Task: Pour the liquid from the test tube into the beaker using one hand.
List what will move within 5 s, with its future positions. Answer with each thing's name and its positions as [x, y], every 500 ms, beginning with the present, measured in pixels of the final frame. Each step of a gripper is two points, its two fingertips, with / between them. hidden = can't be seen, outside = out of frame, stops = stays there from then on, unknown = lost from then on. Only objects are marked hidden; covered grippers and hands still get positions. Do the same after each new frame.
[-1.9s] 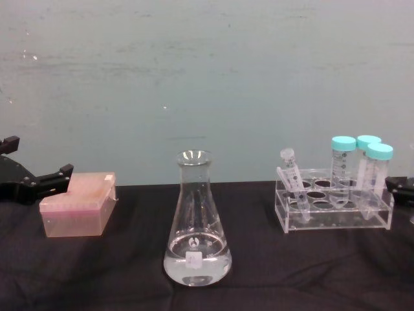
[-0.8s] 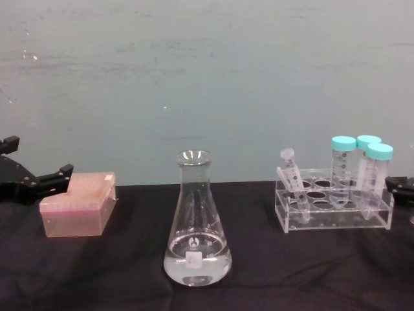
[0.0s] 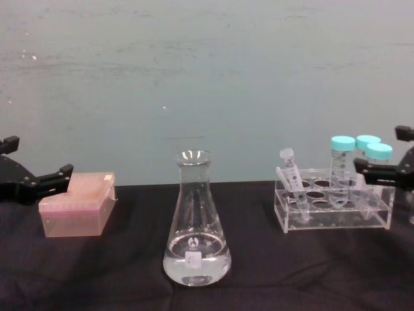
right gripper: [356, 165]/[398, 132] [331, 158]/[368, 128] [309, 154]/[341, 126] [294, 162]/[323, 134] [284, 167]/[311, 139] [279, 171]/[305, 143] [277, 175]/[303, 148] [276, 179]/[301, 152] [276, 179]/[301, 152] [277, 176]/[299, 154] [282, 171]/[296, 158]

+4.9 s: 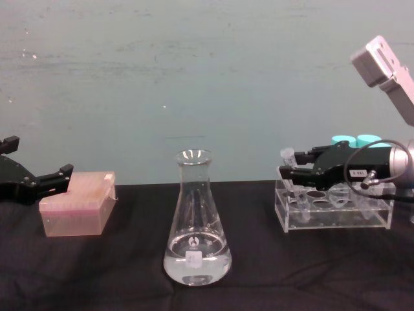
small clear test tube: [296, 186] [296, 185] [296, 184] [297, 174] [296, 154] [291, 138] [285, 128] [273, 121] [258, 114] [245, 114] [234, 116]
right gripper: [282, 172]/[296, 157] [284, 170]/[295, 158] [286, 168]/[294, 159] [287, 158]/[296, 149] [287, 139]/[296, 129] [282, 124]/[291, 114] [276, 116]/[285, 104] [261, 111]/[270, 98] [245, 108]/[253, 92] [230, 111]/[236, 94] [217, 118]/[222, 99]

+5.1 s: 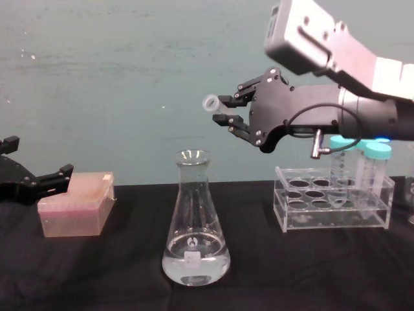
small clear test tube: [232, 116] [231, 119] [230, 122] [229, 125] [228, 128] [227, 129] [226, 126] [228, 126] [226, 123] [225, 121] [226, 118]
right gripper: [215, 119]/[219, 100] [213, 124]/[216, 105] [212, 129]/[213, 110] [210, 133]/[211, 114] [209, 138]/[209, 119] [209, 140]/[208, 121] [210, 139]/[208, 119] [212, 139]/[209, 120] [211, 137]/[208, 118] [211, 135]/[206, 117] [212, 132]/[208, 113]

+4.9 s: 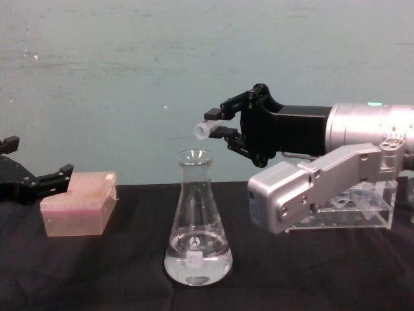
small clear test tube: [224, 119] [233, 111] [263, 108] [282, 112] [288, 133] [295, 153] [294, 165] [296, 166] [298, 185] stops
right gripper: [211, 134]/[206, 115] [217, 122]/[215, 103] [251, 105]/[256, 90] [273, 98]/[283, 87] [279, 117]/[289, 107] [286, 139]/[295, 129] [285, 150]/[294, 141] [286, 150]/[296, 141] [281, 153]/[294, 140] [278, 157]/[299, 137] [276, 159]/[301, 135]

